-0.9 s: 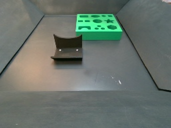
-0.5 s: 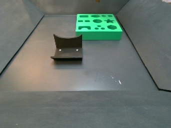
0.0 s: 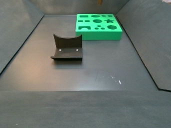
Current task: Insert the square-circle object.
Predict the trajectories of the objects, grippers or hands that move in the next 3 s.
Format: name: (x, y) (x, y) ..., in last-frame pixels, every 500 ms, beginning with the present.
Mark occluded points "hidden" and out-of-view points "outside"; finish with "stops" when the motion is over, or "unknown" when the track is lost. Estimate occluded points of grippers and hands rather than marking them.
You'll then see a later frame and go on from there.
brown two-pronged peg: (100, 2) (103, 5) (105, 5) (107, 6) (107, 6) stops

